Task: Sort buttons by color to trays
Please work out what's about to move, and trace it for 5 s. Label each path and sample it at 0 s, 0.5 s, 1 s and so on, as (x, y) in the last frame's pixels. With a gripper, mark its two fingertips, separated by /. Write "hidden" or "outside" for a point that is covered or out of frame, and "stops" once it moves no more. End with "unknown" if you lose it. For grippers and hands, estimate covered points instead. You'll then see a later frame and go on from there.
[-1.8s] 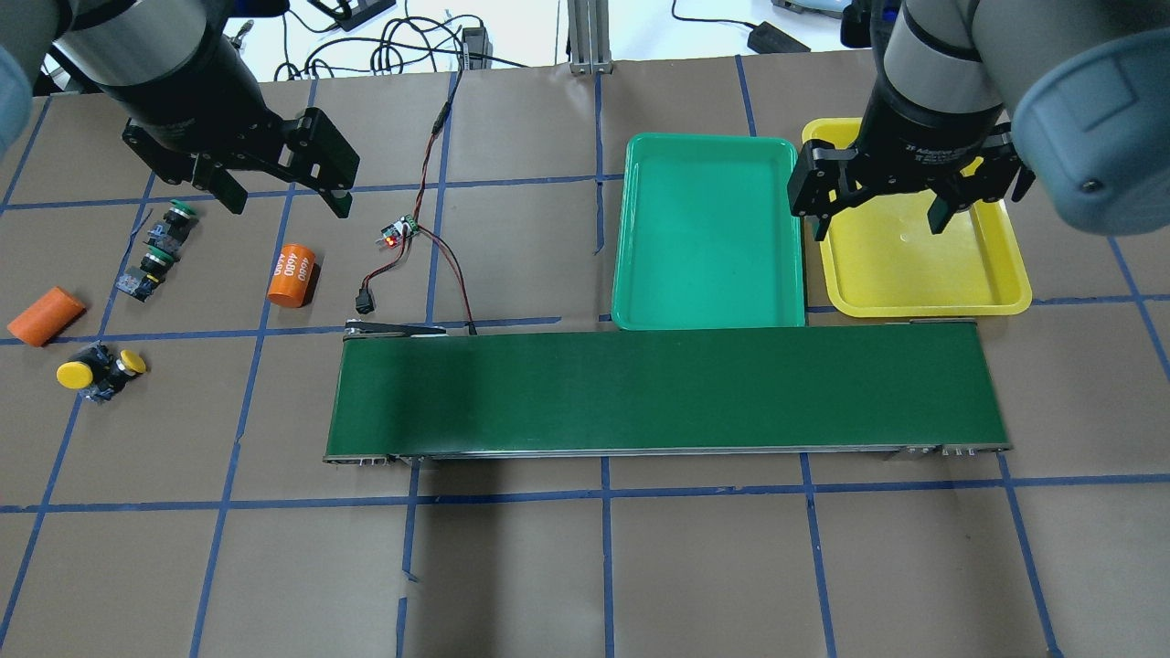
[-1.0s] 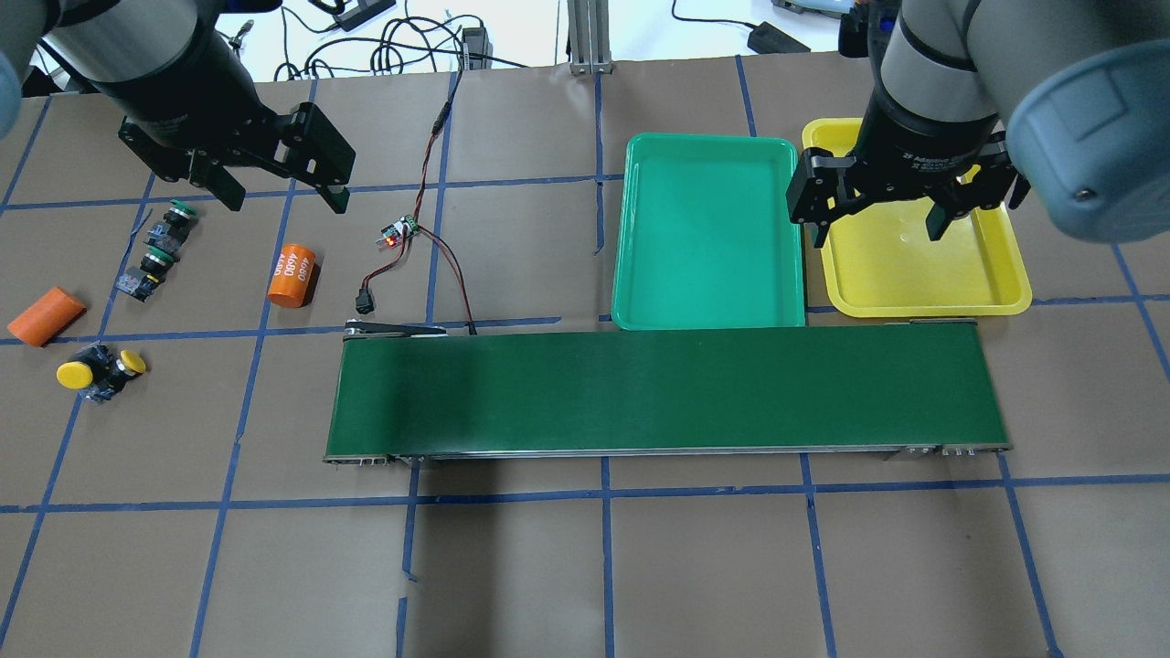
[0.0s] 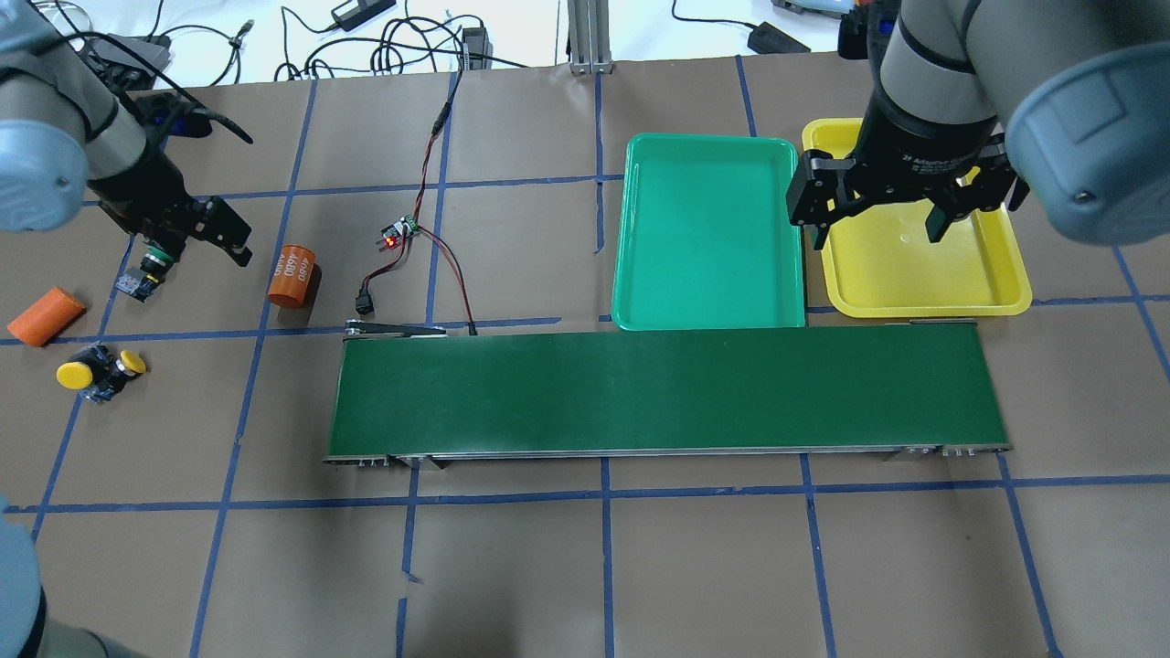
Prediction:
orange cylinder with white lettering: (291, 274) (290, 269) (289, 263) (289, 258) (339, 338) (373, 375) (404, 406) (415, 398) (424, 388) (438, 390) (452, 390)
robot's left gripper: (184, 252)/(245, 260) (242, 281)/(295, 286) (262, 283)/(305, 289) (281, 273)/(310, 277) (332, 345)/(355, 364) (366, 380)/(380, 412) (328, 325)/(363, 379) (144, 295)/(199, 320) (61, 319)/(123, 317) (49, 341)/(109, 331) (51, 357)/(110, 345)

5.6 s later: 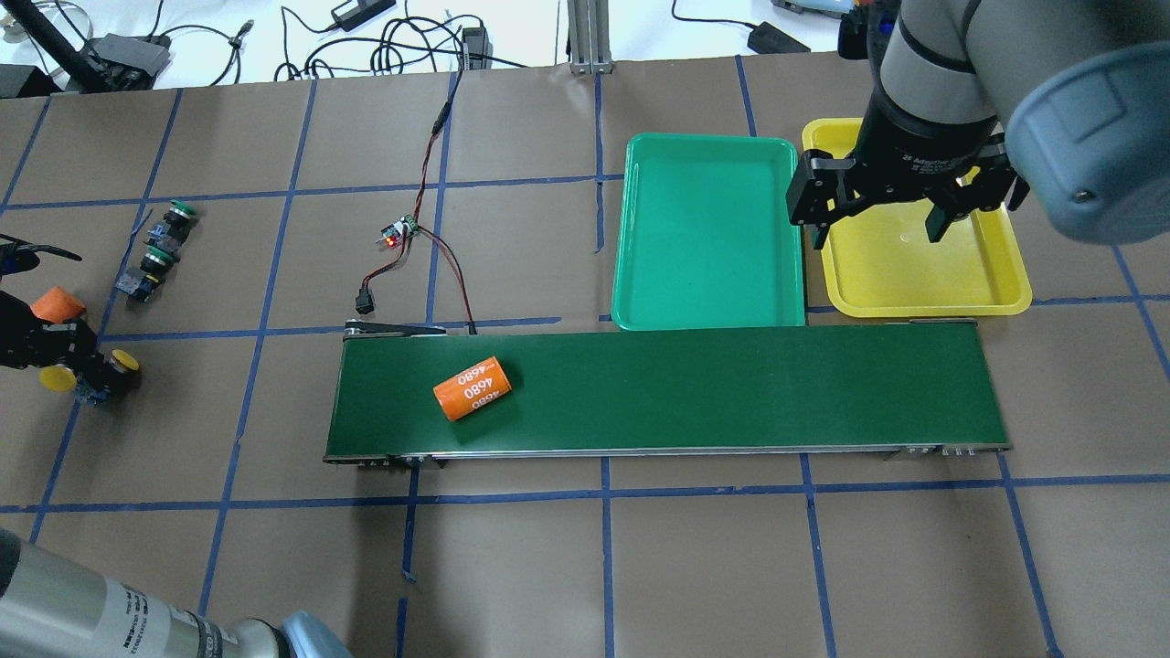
orange cylinder with white lettering: (472, 387) (487, 387) (501, 387) (515, 387) (530, 387) (544, 387) (558, 386) (573, 386) (587, 386) (602, 386) (613, 386)
large yellow push button: (69, 364) (68, 330) (203, 325) (346, 349) (409, 388) (430, 393) (445, 393) (459, 393) (473, 393) (487, 393) (498, 393)
small yellow push button: (108, 377) (108, 377) (108, 377) (108, 377) (108, 377) (108, 377) (108, 377) (106, 375) (104, 373) (103, 371) (168, 349)
robot's left gripper: (70, 369)/(98, 363) (68, 344)/(99, 338) (206, 342)/(237, 330) (352, 374)/(379, 356) (366, 386)/(408, 357) (162, 337)/(234, 313) (57, 337)/(124, 338) (70, 353)/(117, 377) (81, 359)/(118, 385) (94, 371)/(113, 383) (185, 342)/(202, 356)

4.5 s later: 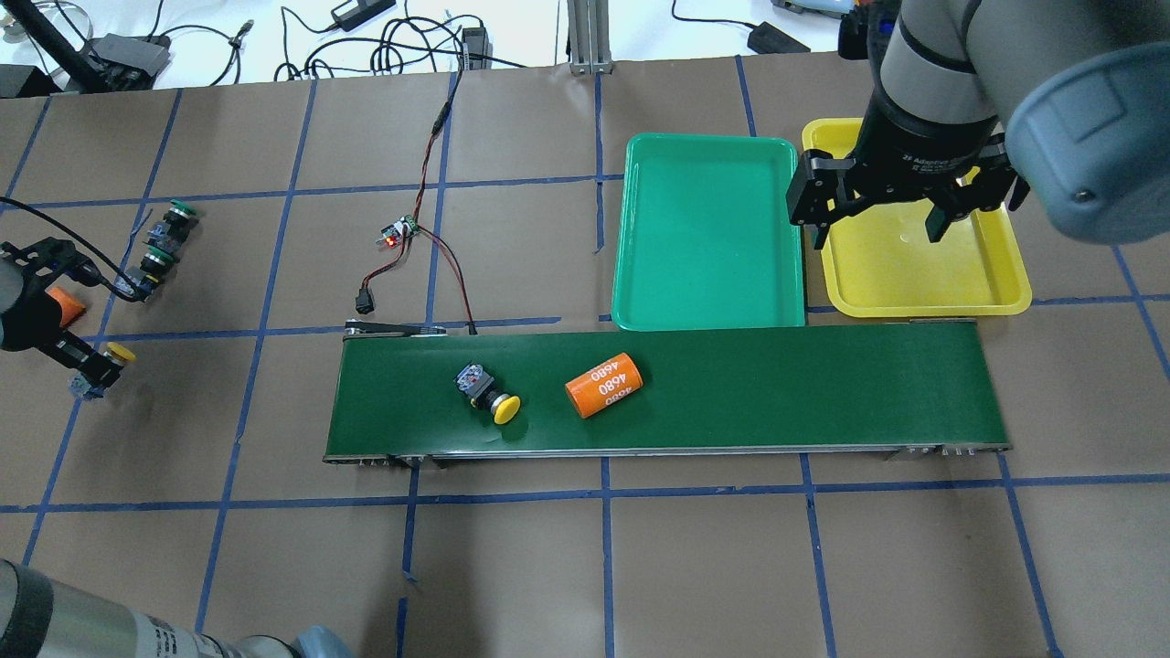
orange cylinder with white lettering: (603, 386) (615, 385) (628, 384) (644, 384) (658, 384) (671, 384) (685, 383) (698, 383) (711, 382) (723, 382) (735, 382)
large yellow push button: (488, 393) (500, 393) (513, 393) (528, 393) (542, 392) (556, 392) (569, 391) (582, 391) (594, 391) (606, 391) (618, 390)
small yellow push button: (102, 371) (181, 351) (325, 371) (377, 377) (402, 378) (415, 378) (428, 378) (441, 377) (453, 377) (465, 377) (477, 377)
green push button: (146, 272) (146, 272) hidden (146, 272) (146, 272) (146, 272) (147, 272) (150, 271) (152, 270) (176, 261) (259, 306)
robot's left gripper: (96, 369)/(115, 381) (200, 341)/(216, 356) (329, 369)/(343, 389) (371, 371)/(386, 391) (308, 333)/(354, 369) (157, 274)/(211, 294) (102, 273)/(153, 285) (107, 280)/(155, 294) (119, 284)/(159, 298) (138, 276)/(159, 284) (240, 318)/(258, 332)

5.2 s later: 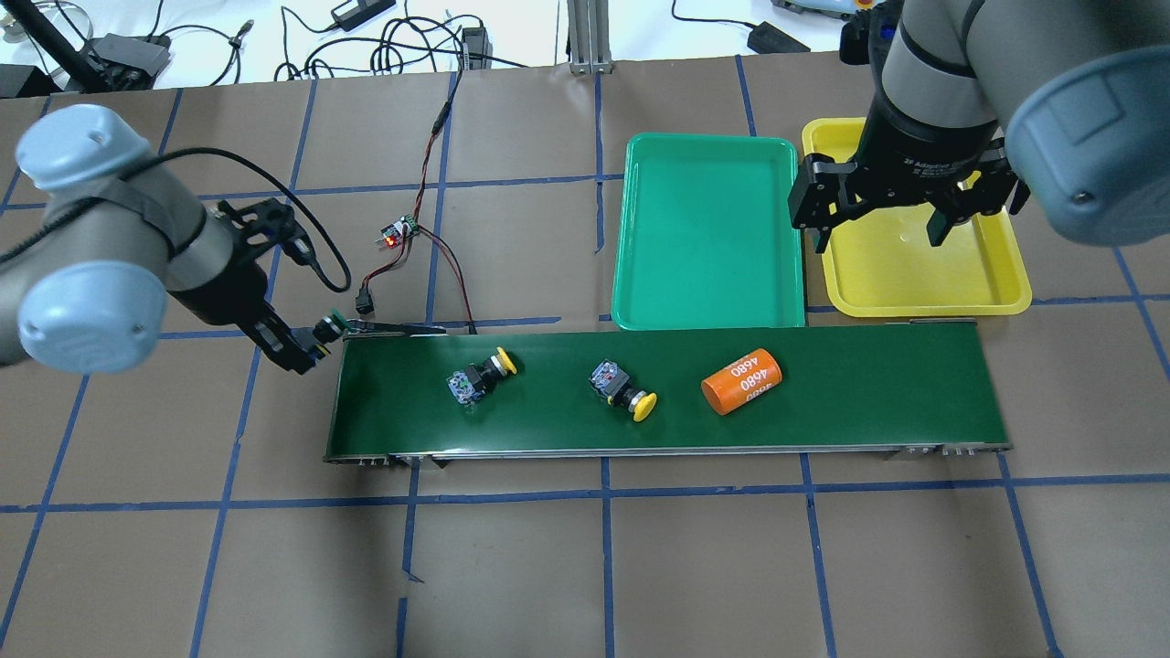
orange cylinder with white lettering: (740, 382) (753, 381) (769, 380) (782, 380) (796, 380) (810, 380) (821, 378) (835, 378) (850, 378) (865, 378) hidden
large yellow push button: (623, 389) (635, 389) (650, 389) (663, 389) (677, 389) (692, 389) (704, 387) (718, 387) (733, 387) (748, 387) (764, 387)
small yellow push button: (483, 377) (493, 377) (507, 377) (521, 377) (535, 376) (549, 375) (562, 375) (574, 375) (589, 375) (604, 373) (618, 373)
green push button: (314, 342) (366, 376) (390, 386) (405, 386) (419, 386) (432, 385) (445, 384) (458, 384) (473, 384) (487, 384) (502, 383)
green push button: hidden hidden hidden (172, 227) (172, 227) (172, 227) (172, 227) (200, 240) (267, 286) (355, 354) (383, 367)
robot's left gripper: (290, 349)/(305, 367) (347, 383)/(360, 406) (333, 350)/(364, 394) (189, 272)/(239, 305) (131, 234)/(187, 247) (125, 235)/(181, 241) (143, 241)/(193, 246) (186, 237)/(206, 238) (255, 311)/(277, 312) (345, 379)/(370, 378) (365, 391)/(391, 387)
robot's right gripper: (821, 244)/(926, 238) (821, 244)/(926, 238) (818, 263)/(921, 257) (794, 333)/(883, 325) (769, 370)/(846, 357) (763, 379)/(838, 364) (761, 380)/(836, 366) (760, 381)/(835, 366) (759, 382)/(833, 367) (756, 382)/(830, 366) (750, 389)/(820, 369)

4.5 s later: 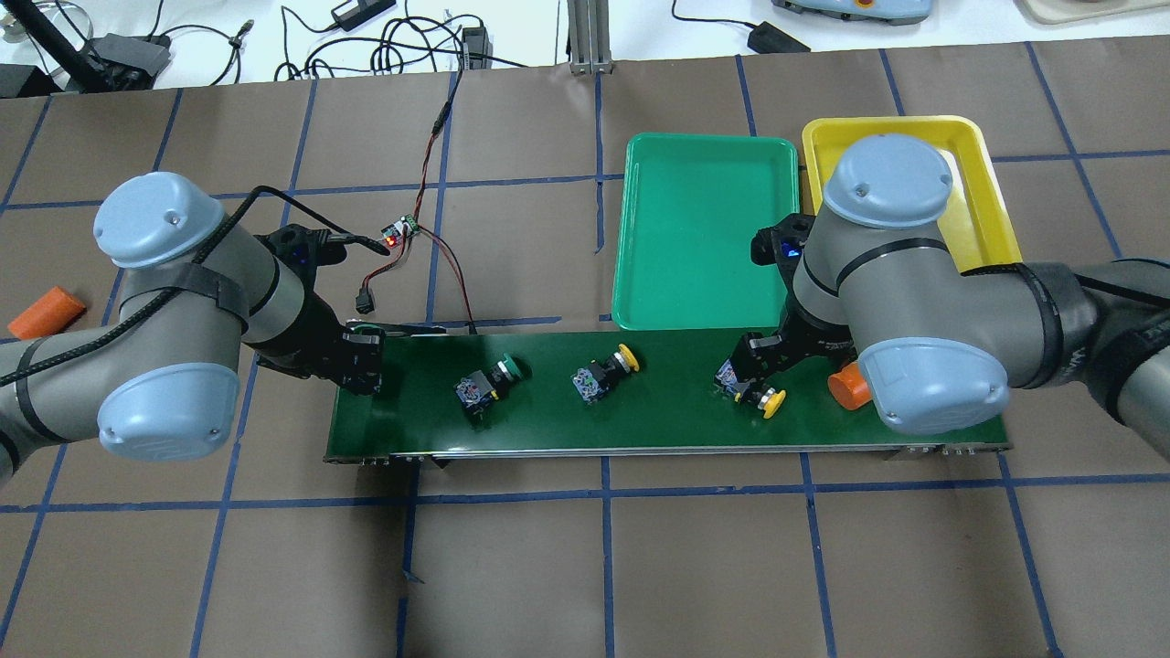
orange cylinder with white lettering: (867, 378) hidden hidden hidden (934, 373) (943, 373) (957, 373) (969, 372) (984, 369) (1017, 377) (1040, 365)
plain orange cylinder: (46, 316) hidden hidden (46, 316) (46, 316) (46, 316) (48, 320) (86, 308) (218, 315) (336, 346) (372, 362)
large yellow push button: (750, 387) (765, 387) (777, 388) (782, 381) (806, 321) (872, 234) (897, 249) (899, 261) hidden hidden hidden
small yellow push button: (605, 373) (619, 373) (633, 373) (647, 373) (661, 373) (675, 373) (688, 372) (701, 371) (716, 371) (730, 370) (743, 369)
green push button: (488, 384) (504, 383) (518, 382) (531, 382) (544, 382) (558, 382) (571, 381) (585, 380) (599, 380) (612, 380) (625, 380)
green push button: (364, 360) (385, 368) (403, 374) (416, 375) (429, 375) (443, 375) (456, 375) (468, 375) (482, 373) (495, 373) (508, 372)
robot's left gripper: (349, 381)/(373, 379) (364, 389)/(391, 386) (204, 306)/(273, 313) (43, 290)/(105, 300) (16, 275)/(71, 290) (29, 294)/(78, 310) (47, 309)/(77, 325) (69, 301)/(93, 312) (222, 305)/(254, 307) (350, 345)/(386, 346) (376, 342)/(398, 366)
robot's right gripper: (756, 382)/(829, 366) (749, 390)/(819, 370) (753, 401)/(814, 382) (772, 401)/(803, 390) (783, 334)/(816, 324) (860, 242)/(891, 235) (896, 229)/(935, 220) (884, 253)/(927, 243) (822, 313)/(873, 305) (759, 359)/(814, 358) (776, 343)/(831, 347)

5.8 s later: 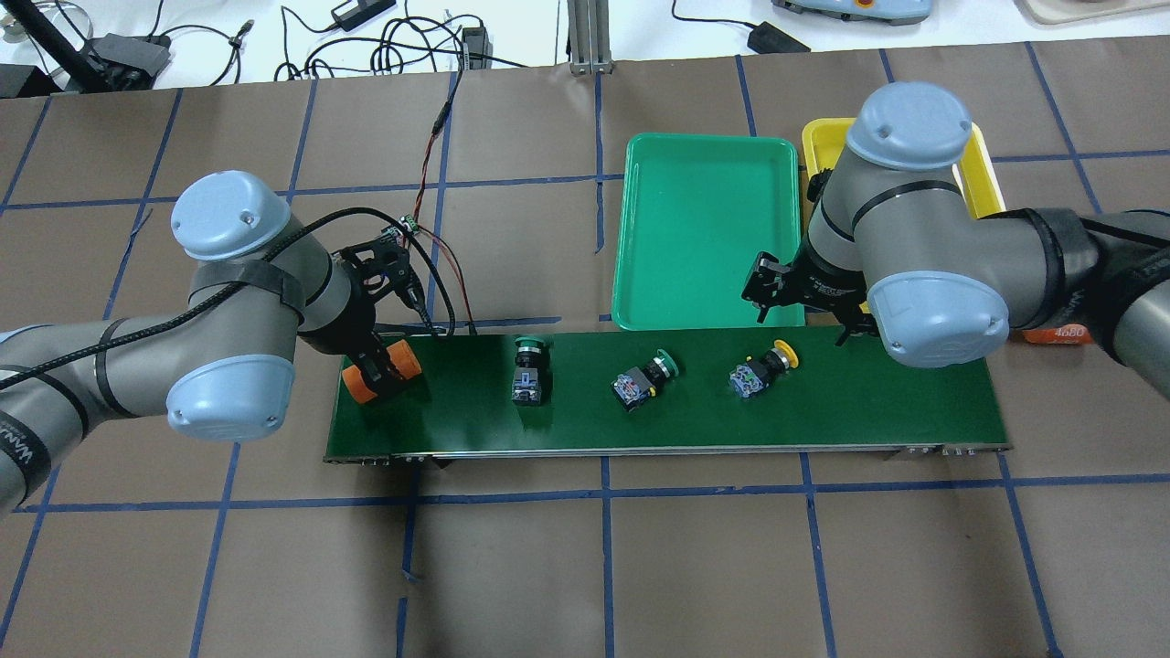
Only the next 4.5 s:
plain orange cylinder: (380, 371) (407, 399) (420, 398) (429, 391) (442, 394) (454, 393) (466, 392) (480, 393) (494, 393) (507, 393)
small yellow push button: (762, 369) (776, 369) (790, 371) (813, 339) (842, 273) (875, 217) (875, 209) (863, 210) stops
green push button: (645, 378) (657, 378) (670, 378) (683, 378) (695, 377) (707, 377) (720, 377) (734, 377) (748, 377) (761, 377)
green push button: (528, 371) (539, 371) (553, 371) (565, 371) (577, 370) (588, 369) (601, 369) (616, 369) (627, 369) (640, 369)
robot's left gripper: (379, 351)/(398, 383) (342, 292)/(393, 333) (301, 233)/(380, 249) (276, 213)/(370, 215) (270, 208)/(367, 207) (248, 220)/(348, 217) (258, 238)/(355, 236) (267, 223)/(362, 222) (257, 212)/(355, 211) (243, 205)/(344, 202)
robot's right gripper: (767, 317)/(832, 337) (775, 331)/(846, 355) (786, 351)/(843, 372) (794, 345)/(825, 357) (816, 282)/(847, 293) (876, 200)/(904, 209) (884, 180)/(936, 188) (841, 206)/(910, 210) (792, 302)/(868, 312) (790, 341)/(861, 374)

